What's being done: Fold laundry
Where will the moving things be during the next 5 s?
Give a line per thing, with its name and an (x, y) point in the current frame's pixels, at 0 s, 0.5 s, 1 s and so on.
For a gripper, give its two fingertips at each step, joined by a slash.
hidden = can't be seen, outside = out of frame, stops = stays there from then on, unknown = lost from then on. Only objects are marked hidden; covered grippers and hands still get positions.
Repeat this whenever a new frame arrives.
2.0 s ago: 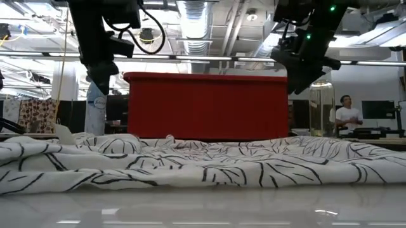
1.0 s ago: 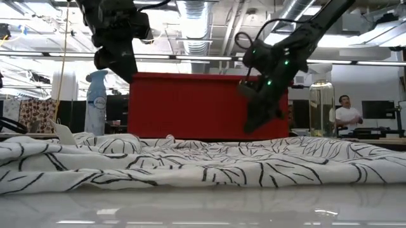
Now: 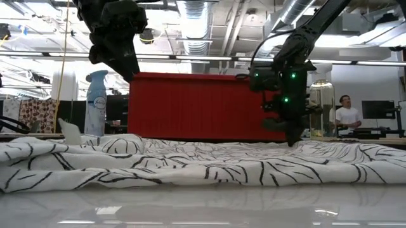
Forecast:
robot's left gripper: (134, 79)/(138, 73) (97, 112)/(103, 106) (81, 120)/(82, 120) (75, 122)/(75, 122) (70, 129)/(70, 129) (55, 150)/(55, 150) (38, 147)/(38, 147) (75, 103)/(75, 103) (131, 43)/(131, 43) (100, 70)/(75, 54) (105, 114)/(69, 112)
robot's right gripper: (295, 143)/(295, 143) (285, 92)/(287, 93) (303, 102)/(303, 102) (354, 126)/(354, 126) (389, 160)/(389, 160) outside outside outside outside outside outside

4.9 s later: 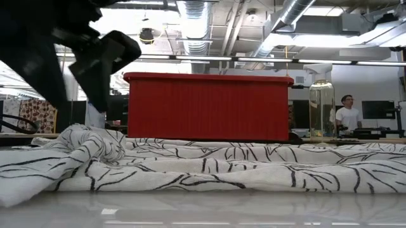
white cloth with black leaf pattern: (198, 166) (198, 166) (198, 166) (185, 160) (188, 163) (197, 177) stops
robot's left gripper: (108, 112)/(74, 110) (99, 136)/(60, 139) (96, 146)/(86, 147) (22, 93)/(22, 93) outside outside outside outside outside outside outside

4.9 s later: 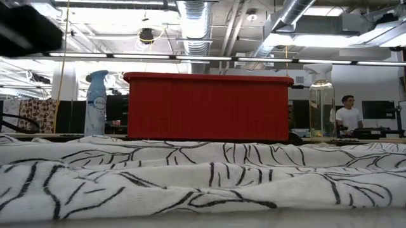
robot's left gripper: outside outside outside (104, 78)/(96, 68) (116, 109)/(120, 108) (109, 125)/(109, 125) (97, 132)/(97, 132) (92, 143)/(92, 143) (92, 145)/(92, 145) (116, 131)/(116, 131) (131, 107)/(131, 107)

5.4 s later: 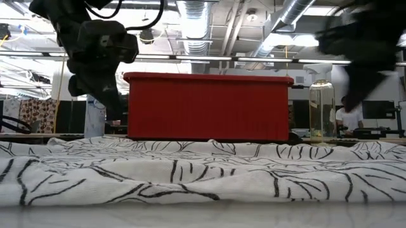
robot's left gripper: (119, 110)/(119, 110) (122, 110)/(122, 110) (123, 109)/(123, 109) (123, 109)/(123, 109) (123, 109)/(123, 109) (125, 109)/(125, 109) (142, 96)/(142, 96) (153, 92)/(157, 88) (131, 113)/(144, 107) (128, 127)/(141, 121) (130, 145)/(144, 141)
robot's right gripper: (333, 113)/(334, 113) (283, 120)/(283, 120) (289, 139)/(289, 139) (298, 143)/(298, 143) (287, 147)/(287, 147) (311, 150)/(311, 150) (307, 123)/(307, 123) (315, 126)/(321, 126) (305, 123)/(320, 125) (298, 139)/(313, 141) (301, 143)/(314, 143)

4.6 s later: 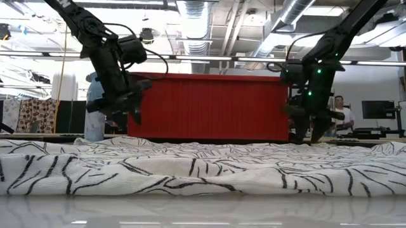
white cloth with black leaf pattern: (202, 168) (202, 168) (202, 168) (202, 168) (202, 168) (203, 164) (204, 158) (207, 156) (209, 154) stops
robot's left gripper: (127, 129)/(140, 125) (130, 147)/(143, 143) (135, 144)/(135, 144) (135, 144)/(136, 144) (135, 144)/(136, 144) (138, 137)/(139, 137) (144, 123)/(144, 123) (149, 105)/(149, 105) (146, 102)/(146, 102) (139, 103)/(139, 103) (132, 105)/(132, 105)
robot's right gripper: (299, 143)/(314, 143) (305, 144)/(316, 144) (311, 144)/(312, 144) (303, 142)/(313, 142) (304, 154)/(313, 153) (310, 146)/(310, 146) (311, 126)/(311, 126) (312, 111)/(312, 111) (331, 102)/(332, 103) (339, 102)/(340, 102) (352, 113)/(353, 113)

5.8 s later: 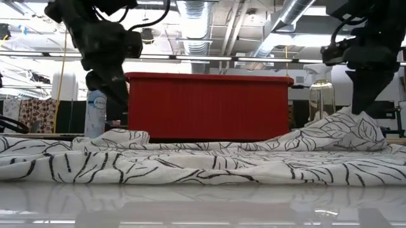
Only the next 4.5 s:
robot's left gripper: (128, 104)/(132, 98) (148, 109)/(153, 101) (147, 115)/(151, 106) (143, 120)/(146, 113) (142, 120)/(145, 113) (142, 119)/(144, 114) (140, 125)/(141, 124) (137, 137)/(139, 132) (141, 142)/(143, 138) (151, 130)/(151, 130)
robot's right gripper: (356, 114)/(357, 114) (368, 96)/(368, 100) (337, 102)/(336, 106) (337, 115)/(334, 118) (325, 132)/(323, 133) (328, 147)/(325, 147) stops

